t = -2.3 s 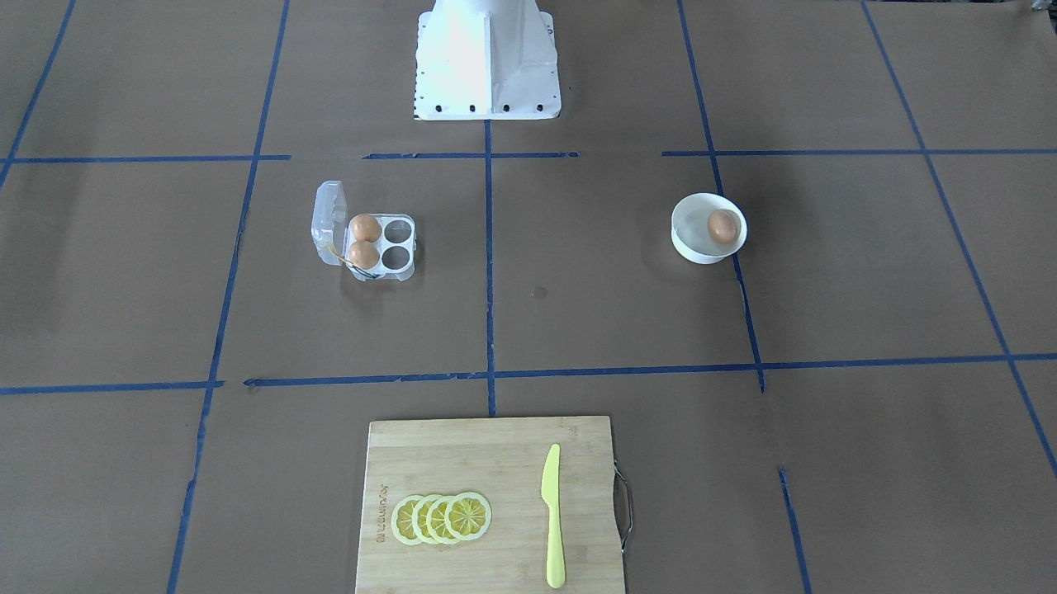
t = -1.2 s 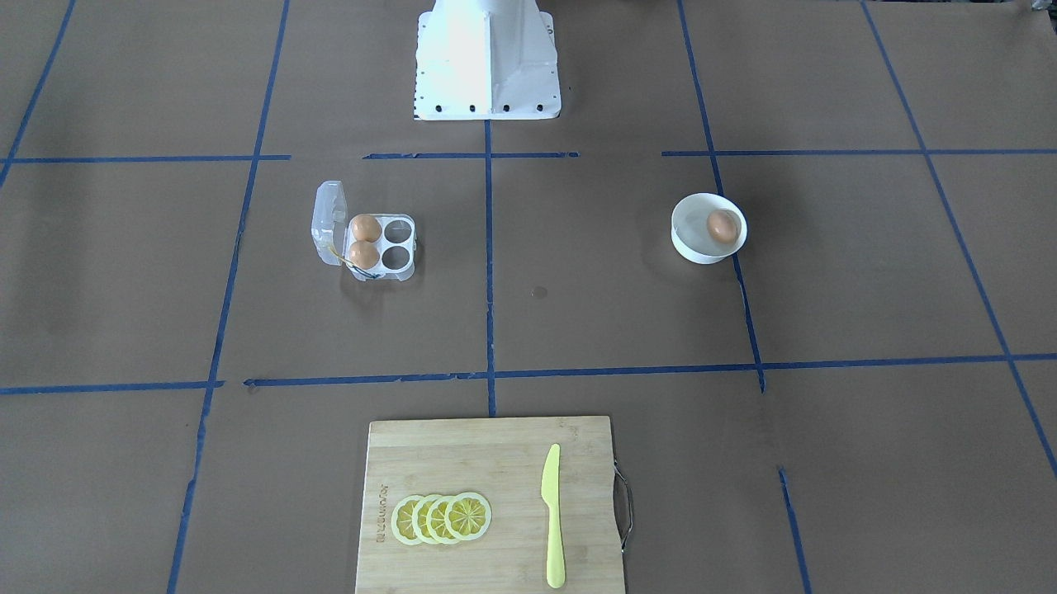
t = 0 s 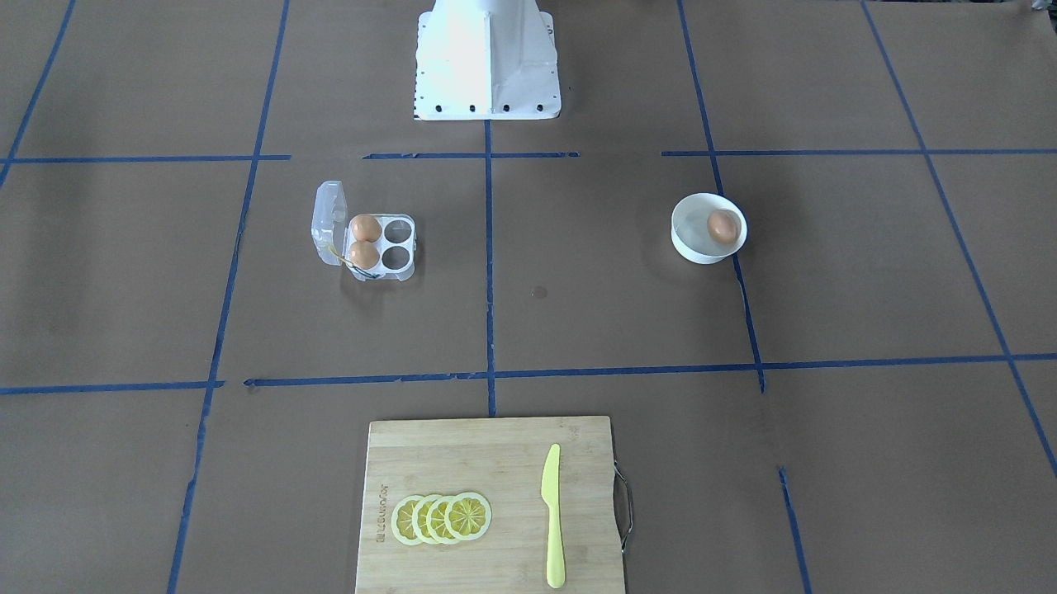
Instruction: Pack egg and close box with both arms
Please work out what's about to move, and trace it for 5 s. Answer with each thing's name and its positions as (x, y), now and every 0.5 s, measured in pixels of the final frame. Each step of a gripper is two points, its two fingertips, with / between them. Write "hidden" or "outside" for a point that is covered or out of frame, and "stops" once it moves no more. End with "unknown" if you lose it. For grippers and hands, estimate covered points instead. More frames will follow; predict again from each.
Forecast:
brown egg: (722, 226) (722, 226) (722, 226) (722, 226) (722, 226) (719, 227) (714, 228) (708, 229) (703, 227) (698, 225) (686, 224)
robot's left gripper: outside/(1034, 246) (948, 269)/(883, 229) (796, 231)/(747, 208) (740, 222)/(702, 215) (738, 222)/(701, 222) (739, 227)/(702, 229) (732, 226)/(696, 228) (723, 227)/(686, 228) (713, 233)/(678, 234) stops

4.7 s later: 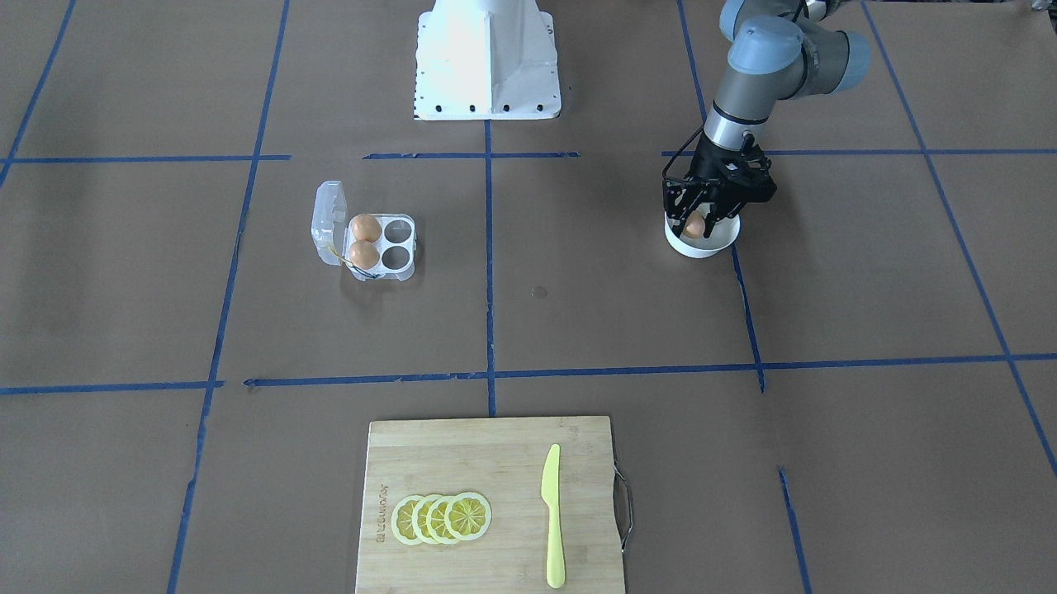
brown egg: (695, 224) (677, 224) (659, 223) (564, 223) (471, 221) (396, 214) (382, 214) (390, 222) stops
robot's left gripper: (704, 236)/(678, 236) (714, 235)/(686, 232) (673, 243)/(644, 230) (572, 252)/(549, 229) (468, 242)/(454, 217) (393, 235)/(380, 211) (379, 234)/(368, 211) (386, 237)/(368, 202) (397, 248)/(372, 201) (481, 267)/(448, 220) (685, 302)/(626, 259)

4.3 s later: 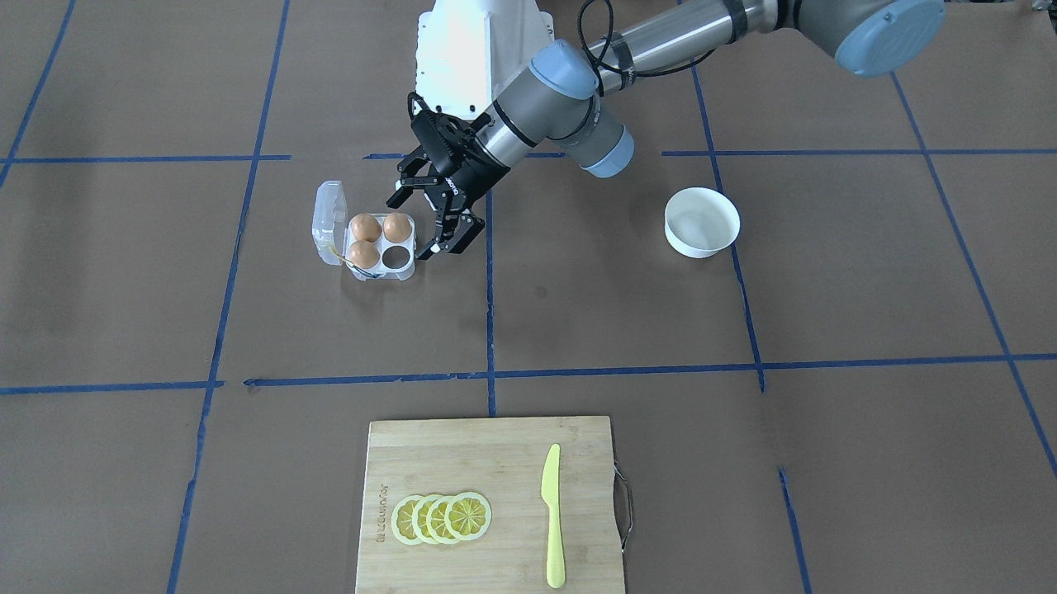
robot's left gripper: (440, 261)/(412, 214) (593, 287)/(546, 242) (839, 312)/(770, 277) outside/(987, 307) outside outside outside outside stops
robot's right gripper: outside outside outside outside outside outside outside (154, 220)/(154, 220) (298, 223)/(298, 223) (370, 226)/(370, 226) (313, 250)/(311, 250)

